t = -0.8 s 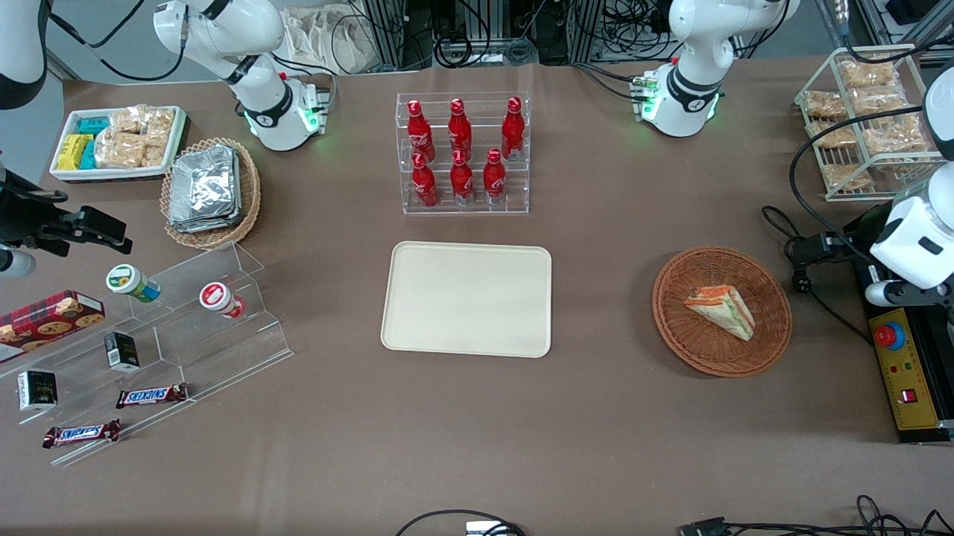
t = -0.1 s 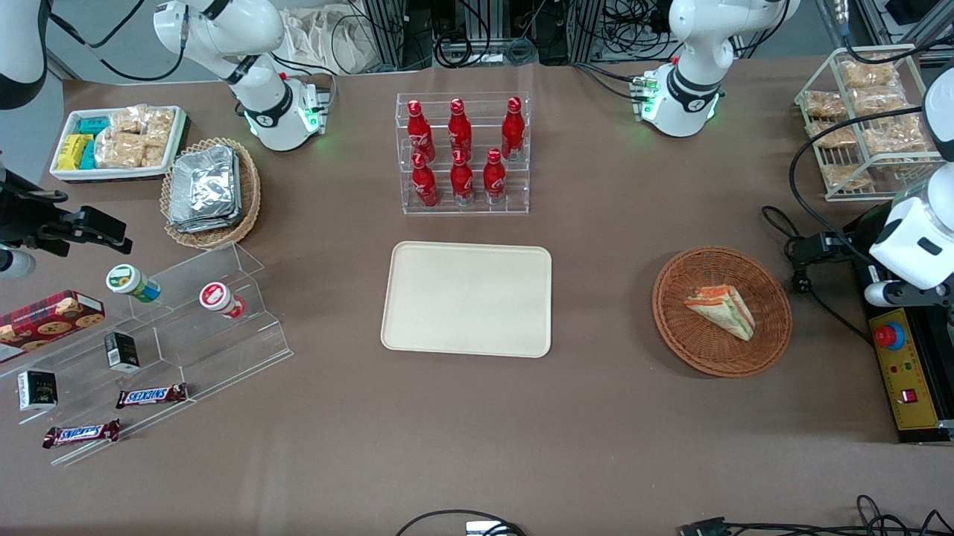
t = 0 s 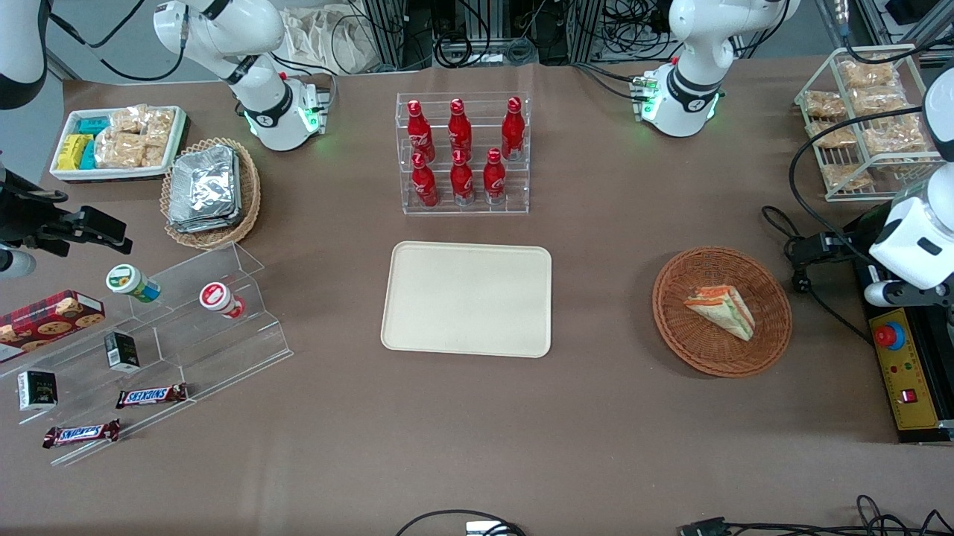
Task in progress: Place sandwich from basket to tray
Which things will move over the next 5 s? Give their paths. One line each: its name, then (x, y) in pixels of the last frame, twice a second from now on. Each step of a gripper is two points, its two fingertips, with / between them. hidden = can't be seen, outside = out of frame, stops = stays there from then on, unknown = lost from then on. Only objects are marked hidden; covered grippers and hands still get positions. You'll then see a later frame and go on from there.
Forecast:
wrapped triangular sandwich: (723, 310) (723, 310) (723, 310) (723, 310) (723, 310) (724, 310) (726, 310) (746, 310) (711, 297) (630, 282) hidden
gripper: (796, 264)/(854, 261) (775, 269)/(825, 251) (743, 296)/(779, 269) (722, 304)/(745, 270) (718, 314)/(738, 280) (709, 315)/(729, 282) (717, 314)/(728, 299) (749, 309)/(757, 301) (722, 299)/(732, 295) (628, 279)/(639, 277) (550, 283)/(559, 284)

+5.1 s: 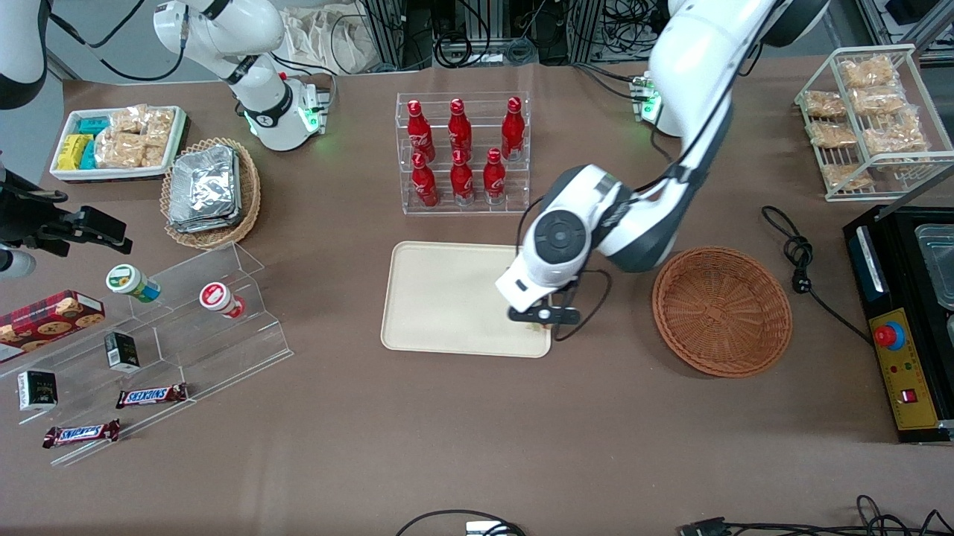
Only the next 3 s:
gripper: (535, 286)/(544, 286) (518, 297)/(526, 299) (512, 294)/(528, 297) (538, 293)/(580, 299) (595, 249)/(641, 254) (672, 227)/(722, 230) (777, 229)/(835, 226)

